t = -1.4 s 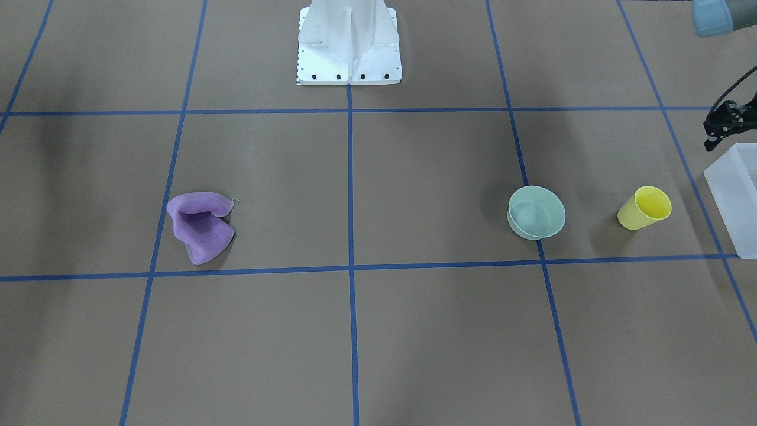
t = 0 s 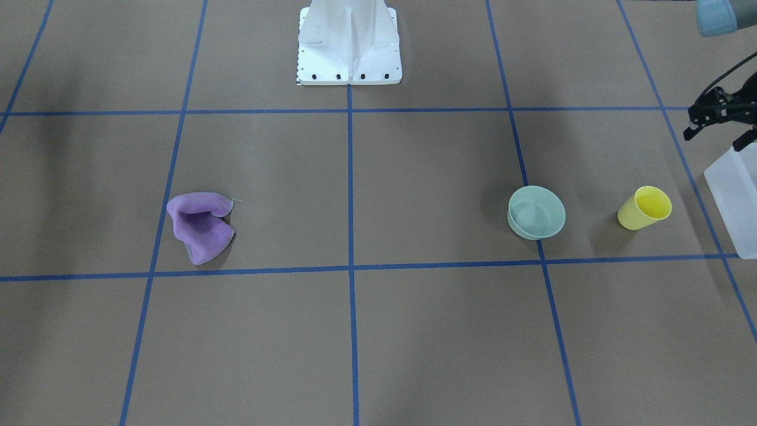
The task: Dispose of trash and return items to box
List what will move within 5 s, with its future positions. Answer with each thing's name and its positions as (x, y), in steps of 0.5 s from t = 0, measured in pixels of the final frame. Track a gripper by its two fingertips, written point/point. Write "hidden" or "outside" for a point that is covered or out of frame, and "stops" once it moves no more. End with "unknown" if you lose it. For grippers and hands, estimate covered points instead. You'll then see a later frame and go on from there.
yellow cup: (645, 208) (645, 208) (645, 208) (645, 208) (633, 207) (622, 206) (658, 200) hidden hidden hidden hidden
robot's left gripper: (732, 149)/(686, 139) (747, 167)/(699, 163) (703, 194)/(656, 192) (665, 203)/(623, 199) (641, 208)/(608, 204) (610, 201)/(609, 201) (643, 185)/(642, 185) outside outside outside outside
robot's right gripper: outside outside outside outside outside (0, 165)/outside (90, 183)/(45, 188) (169, 193)/(126, 197) (201, 214)/(159, 217) (200, 219)/(179, 219) (135, 210)/(134, 210)

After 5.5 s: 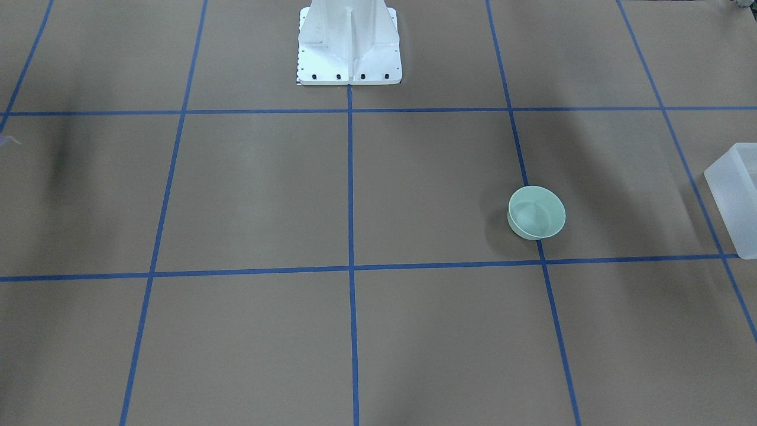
mint green bowl: (536, 213) (536, 213) (536, 213) (536, 213) (536, 213) (536, 213) (535, 213) (531, 214) (552, 211) (653, 196) (750, 181)
robot's left gripper: outside outside outside outside/(748, 180) outside/(726, 158) (657, 172)/(616, 177) (588, 191)/(552, 198) (571, 203)/(541, 209) (547, 202)/(546, 202) (617, 193)/(616, 193) outside

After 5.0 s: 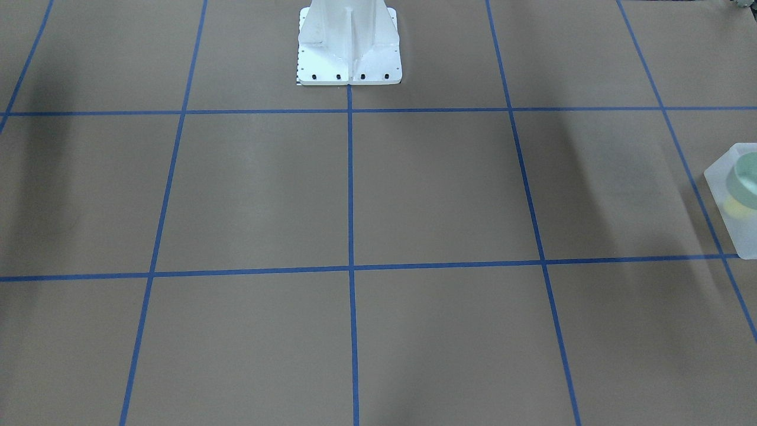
robot's left gripper: outside outside outside outside outside outside outside/(750, 153) outside/(727, 142) stops

